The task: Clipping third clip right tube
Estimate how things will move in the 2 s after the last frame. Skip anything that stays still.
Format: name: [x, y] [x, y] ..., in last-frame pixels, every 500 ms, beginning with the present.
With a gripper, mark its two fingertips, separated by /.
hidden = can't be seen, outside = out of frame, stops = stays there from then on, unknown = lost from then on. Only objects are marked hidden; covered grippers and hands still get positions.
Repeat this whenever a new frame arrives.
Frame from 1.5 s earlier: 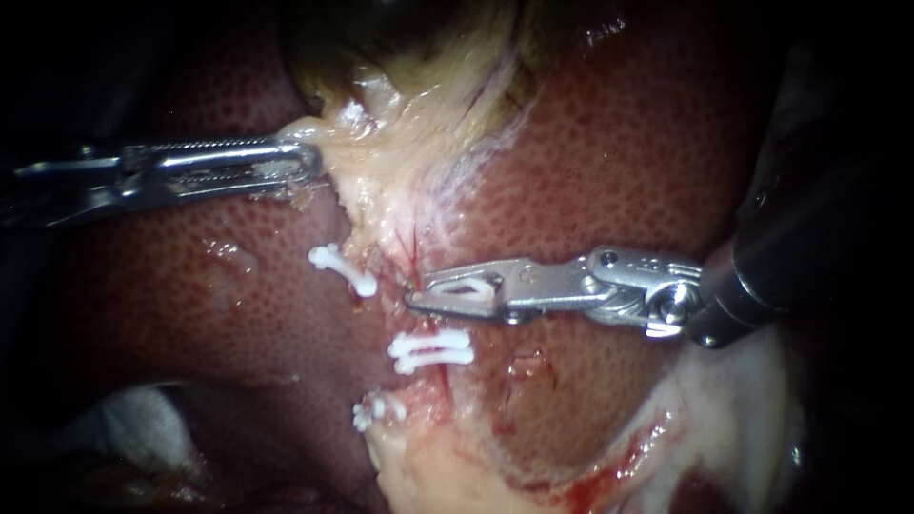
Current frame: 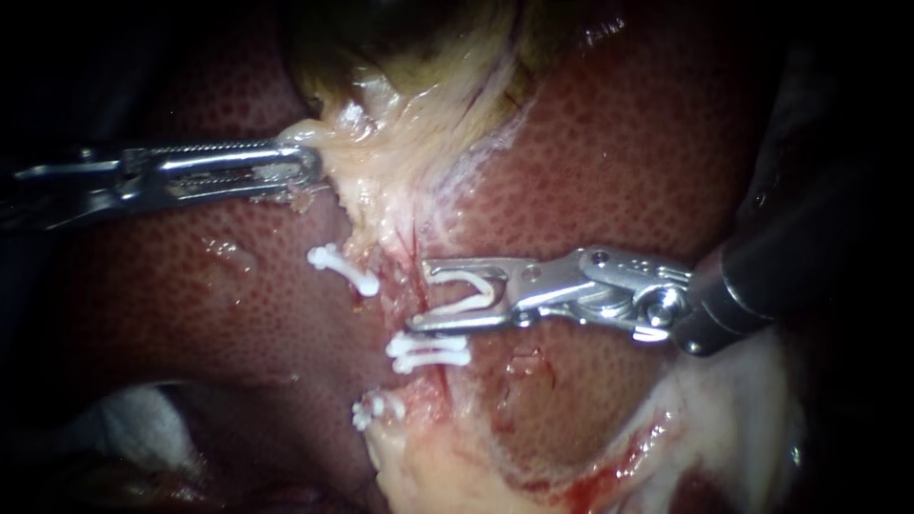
white surgical clip: [456, 294] [436, 306] [416, 317] [407, 317] [401, 290]
right gripper: [424, 267]/[407, 327] [401, 280]/[387, 338] [378, 293]/[367, 348] [371, 298]/[357, 344] [364, 284]/[353, 303]

